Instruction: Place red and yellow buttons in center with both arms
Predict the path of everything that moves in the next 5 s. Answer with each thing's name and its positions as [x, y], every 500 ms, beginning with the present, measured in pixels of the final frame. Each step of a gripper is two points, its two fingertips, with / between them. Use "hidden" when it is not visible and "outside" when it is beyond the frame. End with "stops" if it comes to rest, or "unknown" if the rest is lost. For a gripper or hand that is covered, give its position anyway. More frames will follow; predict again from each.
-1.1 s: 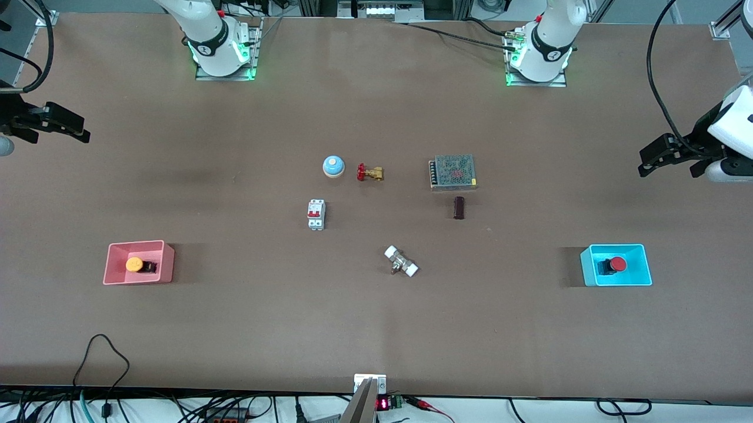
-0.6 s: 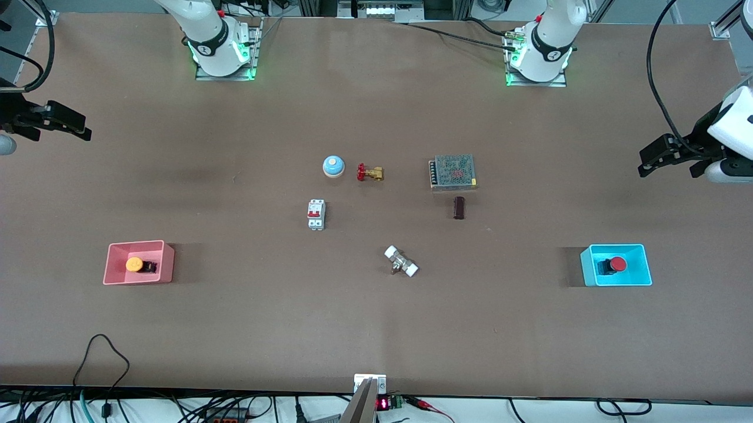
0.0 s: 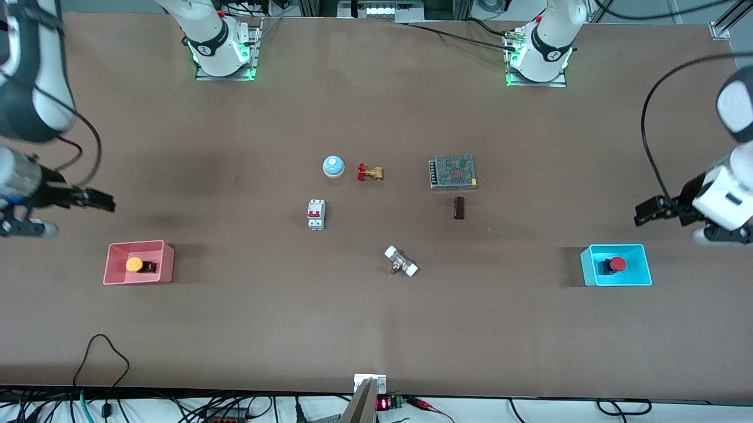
yellow push button: [140, 266] [140, 266] [140, 266] [140, 266] [140, 266] [136, 266] [133, 268] [123, 256] [161, 252] [235, 239] [263, 232]
red push button: [614, 266] [614, 266] [614, 266] [614, 266] [614, 266] [620, 264] [614, 253] [560, 249] [513, 243] [482, 237] [482, 238]
robot's left gripper: [637, 223]/[679, 223] [621, 256]/[658, 256] [605, 267]/[638, 267] [601, 267]/[632, 267] [605, 268]/[626, 268] [614, 266]/[629, 266] [610, 257]/[625, 256] [555, 252]/[570, 250] [497, 245]/[511, 243] [479, 241]/[493, 238] [478, 247]/[504, 242]
robot's right gripper: [71, 205]/[111, 208] [106, 244]/[142, 244] [115, 263]/[151, 262] [117, 263]/[151, 261] [120, 262]/[153, 260] [129, 262]/[146, 261] [129, 265]/[142, 263] [119, 251]/[132, 249] [161, 252]/[175, 250] [228, 234]/[241, 233] [257, 227]/[269, 227]

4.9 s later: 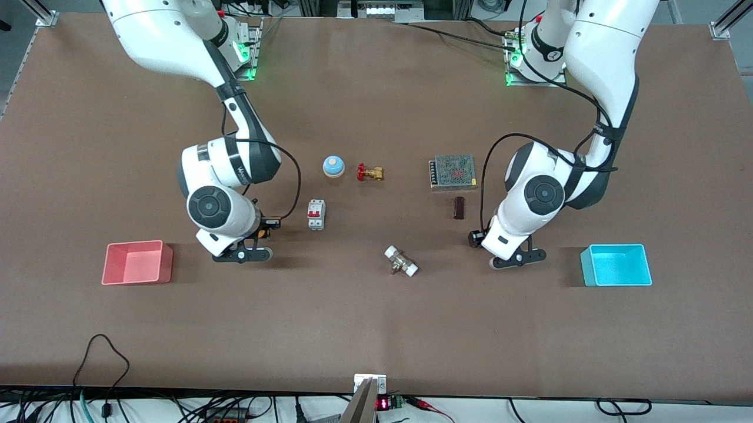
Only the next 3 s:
robot's left gripper: [476, 244]/[499, 240] [505, 250]/[534, 243] [541, 237]/[577, 231] [586, 214]/[626, 210] [614, 190]/[657, 189] [632, 180]/[677, 180] [628, 174]/[673, 174]
robot's right gripper: [253, 227]/[266, 227] [261, 231]/[273, 231] [262, 231]/[280, 231] [234, 234]/[270, 235] [174, 217]/[214, 222] [62, 186]/[106, 189] [41, 151]/[86, 153]

